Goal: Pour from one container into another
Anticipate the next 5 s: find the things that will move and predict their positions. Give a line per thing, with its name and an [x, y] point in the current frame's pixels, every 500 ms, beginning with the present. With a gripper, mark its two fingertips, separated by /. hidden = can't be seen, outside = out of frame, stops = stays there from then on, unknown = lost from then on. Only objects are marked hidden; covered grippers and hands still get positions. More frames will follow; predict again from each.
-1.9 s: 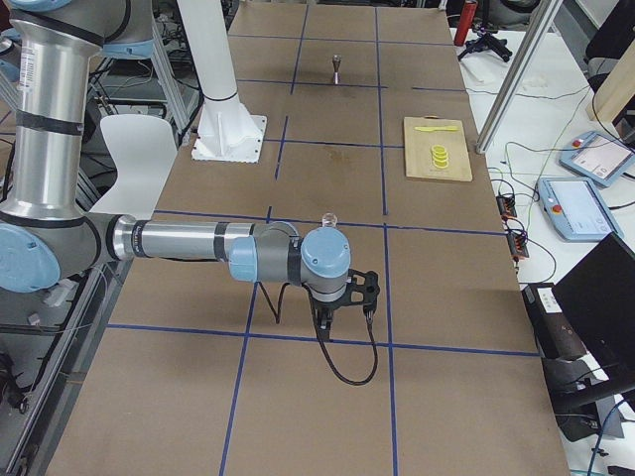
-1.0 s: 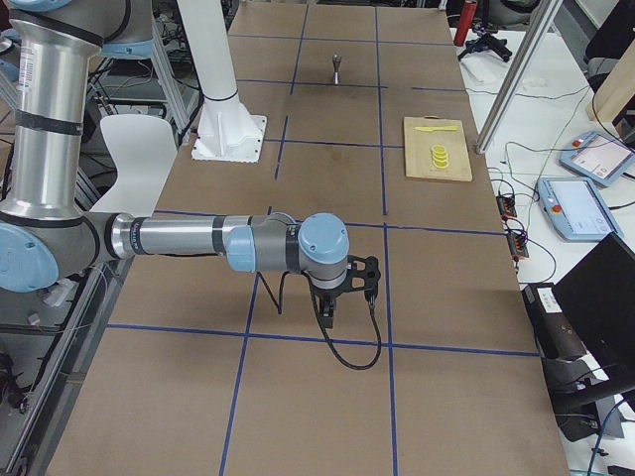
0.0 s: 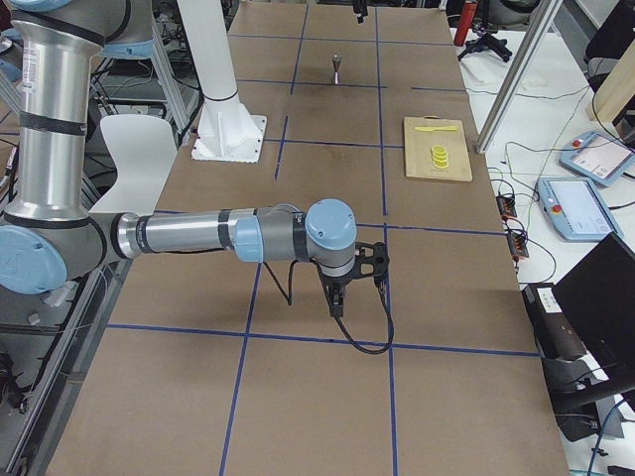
robot's left gripper: [362, 23]/[358, 29] [327, 43]/[328, 50] [305, 56]/[308, 65] [310, 58]/[314, 67] [318, 66]/[321, 74] [319, 70]/[322, 78] [321, 70]/[324, 79] [330, 68]/[333, 77] [338, 70]/[342, 79] stops
robot's right gripper: [338, 273]/[338, 308] [337, 271]/[333, 306] [323, 243]/[316, 277] [318, 231]/[311, 262] [317, 226]/[310, 255] [317, 209]/[311, 237] [315, 203]/[311, 230] [312, 201]/[308, 226] stops

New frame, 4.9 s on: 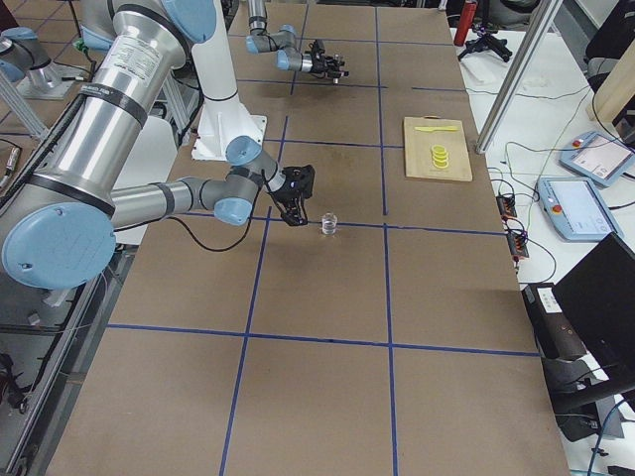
steel jigger: [336, 69] [336, 69] [336, 69] [336, 69] [336, 69] [336, 69] [338, 63] [340, 51] [343, 40] stops
robot's left gripper: [342, 69]/[346, 78] [342, 70]/[346, 79] [341, 71]/[344, 80] [341, 72]/[344, 81] [340, 73]/[343, 81] [342, 74]/[343, 79] [342, 70]/[343, 72] [345, 53]/[346, 55] [349, 46]/[350, 48] [350, 54]/[350, 56] [351, 53]/[350, 55]

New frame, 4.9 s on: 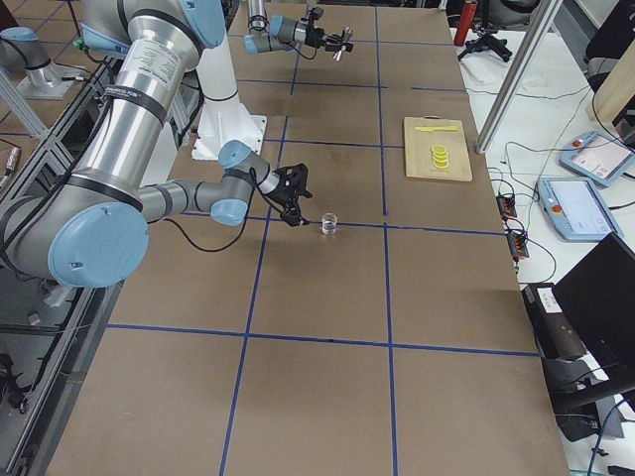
robot's right gripper: [310, 199]/[307, 224] [311, 201]/[310, 224] [314, 200]/[314, 221] [317, 206]/[317, 226] [323, 215]/[322, 234] [329, 214]/[329, 233] [332, 213]/[331, 232] [332, 214]/[331, 232] [334, 215]/[332, 233] stops

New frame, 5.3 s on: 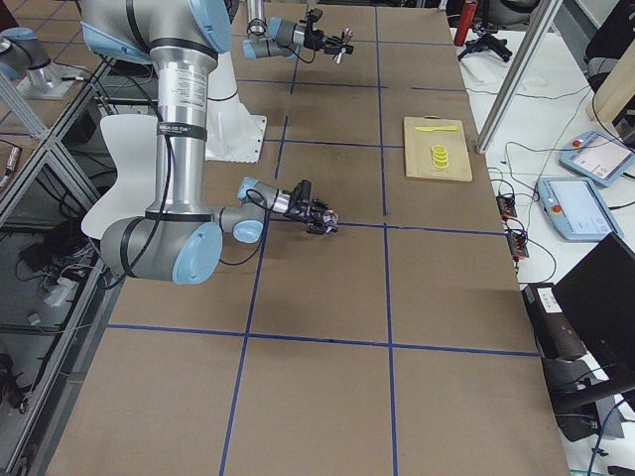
small clear glass cup: [330, 220] [333, 202] [337, 182] [342, 159] [347, 137] [348, 127] [348, 121] [348, 115] [349, 113] stops
steel jigger: [342, 47] [339, 50] [335, 57] [329, 71] [324, 86] [325, 94] [328, 100] [331, 106] [332, 109] stops
robot's left gripper: [351, 54]/[350, 56] [351, 54]/[349, 56] [343, 70]/[341, 72] [331, 90]/[328, 91] [326, 100]/[322, 102] [329, 112]/[325, 114] [333, 119]/[330, 121] [336, 119]/[332, 121] [341, 122]/[337, 125] [342, 126]/[338, 129] [342, 128]/[338, 131]
robot's right gripper: [338, 220]/[337, 230] [339, 208]/[339, 218] [345, 181]/[347, 191] [351, 154]/[355, 161] [352, 136]/[358, 141] [352, 123]/[358, 128] [352, 115]/[359, 120] [352, 115]/[359, 118] stops

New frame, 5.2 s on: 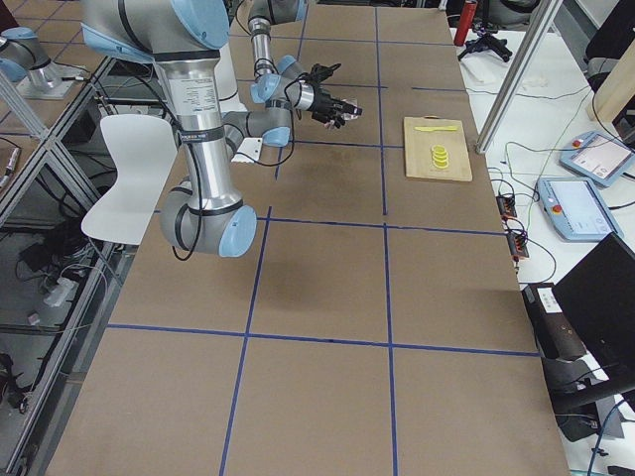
robot's right gripper: [353, 111]/[361, 113] [354, 110]/[361, 111] [356, 111]/[364, 111] [355, 109]/[362, 108] [352, 108]/[359, 106] [351, 108]/[358, 105] [351, 107]/[358, 103] stops

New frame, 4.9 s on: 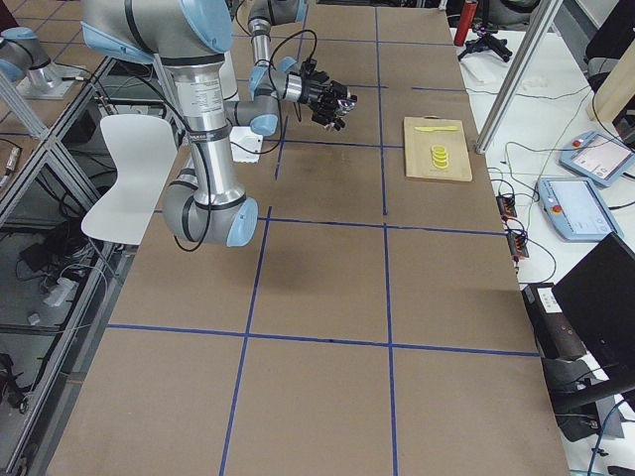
steel jigger: [333, 115] [333, 115] [333, 115] [333, 115] [333, 115] [333, 115] [333, 113] [333, 109] [335, 103] [349, 87] [362, 71]
robot's left gripper: [341, 131]/[338, 133] [341, 131]/[338, 133] [341, 131]/[338, 133] [341, 131]/[338, 133] [341, 131]/[338, 133] [341, 131]/[338, 133] [341, 130]/[338, 133] [341, 129]/[337, 131] [342, 118]/[339, 120] [353, 105]/[350, 107] [368, 84]/[367, 87]
robot's right gripper: [351, 108]/[356, 101] [349, 107]/[355, 99] [349, 108]/[354, 100] [349, 107]/[354, 99] [348, 103]/[353, 95] [348, 101]/[353, 93] [349, 95]/[354, 90] [351, 93]/[355, 92] [351, 95]/[354, 98] [349, 98]/[352, 104] [347, 109]/[350, 115]

